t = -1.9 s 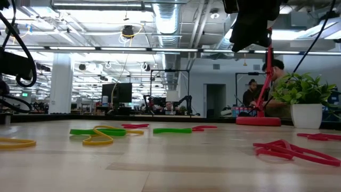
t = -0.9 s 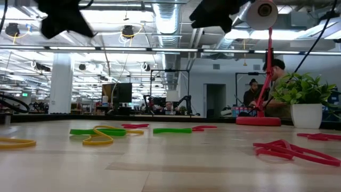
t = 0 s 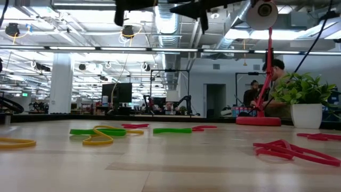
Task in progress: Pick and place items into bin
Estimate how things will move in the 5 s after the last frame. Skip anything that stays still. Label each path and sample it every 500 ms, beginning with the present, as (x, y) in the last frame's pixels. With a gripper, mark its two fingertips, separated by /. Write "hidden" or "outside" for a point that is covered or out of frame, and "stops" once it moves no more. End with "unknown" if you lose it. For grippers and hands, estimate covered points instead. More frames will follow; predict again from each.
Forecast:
yellow rubber band: (156, 3) (149, 13) (159, 12) (158, 8) (157, 5) (156, 2) (156, 11) (158, 18) (160, 19) (159, 10) (185, 18)
robot's left gripper: (158, 3)/(158, 3) outside (164, 3)/(164, 3) (163, 8)/(163, 8) (163, 4)/(163, 4) (159, 2)/(159, 2) (159, 1)/(159, 1) outside outside outside (158, 4)/outside
robot's right gripper: (169, 2)/(171, 9) (153, 7)/(154, 16) (158, 5)/(160, 13) outside/(158, 4) outside/(158, 4) outside outside outside/(158, 4) outside/(158, 1) outside outside

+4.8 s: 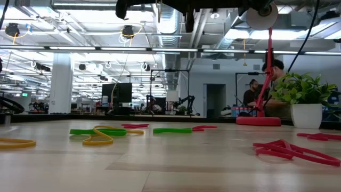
yellow rubber band: (159, 11) (222, 28) (286, 45) hidden hidden hidden hidden hidden hidden hidden hidden
robot's left gripper: (159, 0)/outside (154, 13)/(157, 7) (150, 19)/(154, 14) (146, 28)/(150, 25) (142, 33)/(147, 30) (143, 34)/(147, 31) (144, 34)/(148, 30) (147, 35)/(151, 31) (141, 46)/(145, 42) stops
robot's right gripper: outside (162, 19)/(162, 19) (273, 43)/(273, 43) outside outside outside outside (303, 53)/(308, 56) (294, 76)/(298, 78) (318, 102)/(324, 105) (309, 110)/(319, 114)

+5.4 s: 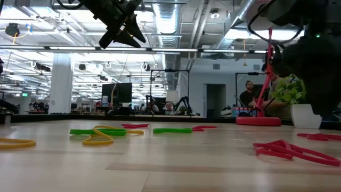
robot's left gripper: (141, 46)/(145, 42) (141, 46)/(145, 42) (141, 46)/(145, 42) (141, 47)/(145, 42) (140, 47)/(144, 43) (140, 47)/(144, 43) (140, 47)/(144, 43) (140, 47)/(144, 43) (142, 52)/(146, 47) (136, 106)/(141, 104) (136, 122)/(140, 122)
robot's right gripper: (317, 115)/(324, 119) (317, 143)/(325, 143) (310, 135)/(311, 136) outside outside outside outside outside outside (247, 67)/(254, 72) (230, 62)/(236, 68)

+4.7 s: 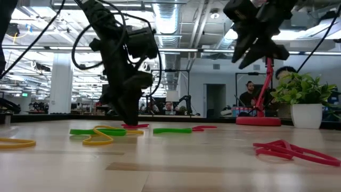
red rubber band: (135, 126) (135, 126) (135, 126) (135, 126) (136, 126) (137, 125) (155, 107) (178, 66) (192, 40) (191, 36) (191, 43)
robot's left gripper: (131, 126)/(136, 125) (138, 122)/(142, 122) (144, 118)/(148, 118) (145, 117)/(149, 117) (142, 122)/(147, 122) (141, 130)/(146, 130) (172, 90)/(172, 90) (198, 22)/(198, 22) (197, 23)/(197, 23) (200, 17)/(200, 17) (197, 23)/(197, 23)
robot's right gripper: (233, 63)/(239, 69) (230, 62)/(236, 68) (230, 62)/(236, 68) (230, 62)/(236, 68) (230, 62)/(236, 68) (230, 62)/(236, 67) (214, 47)/(218, 53) (195, 27)/(199, 35) (193, 25)/(197, 33) (186, 29)/(189, 37) (182, 32)/(183, 33)

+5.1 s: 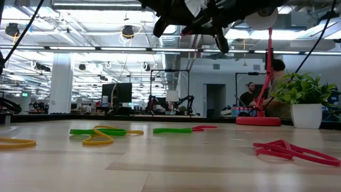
red rubber band: (191, 45) (212, 63) (309, 59) hidden hidden hidden hidden hidden hidden hidden hidden
robot's left gripper: (196, 25)/(196, 25) (188, 37)/(192, 32) (182, 44)/(187, 39) (180, 46)/(185, 41) (178, 48)/(184, 44) (177, 49)/(183, 45) (177, 49)/(183, 45) (176, 47)/(181, 42) (150, 35)/(156, 30) stops
robot's right gripper: (183, 33)/(183, 33) (196, 53)/(196, 53) (302, 56)/(302, 56) outside outside outside outside (266, 85)/(269, 88) (210, 91)/(215, 93) (210, 118)/(216, 119) (209, 129)/(214, 129)

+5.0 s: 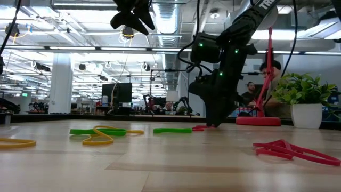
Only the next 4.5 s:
red rubber band: (204, 128) (202, 128) (194, 72) (193, 63) hidden hidden hidden hidden hidden hidden
robot's left gripper: (148, 34)/(153, 30) (148, 34)/(153, 30) (152, 32)/(157, 27) (172, 23)/(176, 15) (168, 23)/(172, 17) (167, 24)/(171, 18) (167, 24)/(171, 18) (168, 23)/(172, 17) (168, 21)/(171, 13) (150, 12)/(154, 4)
robot's right gripper: (209, 129)/(214, 129) (207, 125)/(208, 125) (192, 44)/(192, 44) (187, 32)/(187, 32) outside outside outside outside outside (287, 63)/(277, 74)

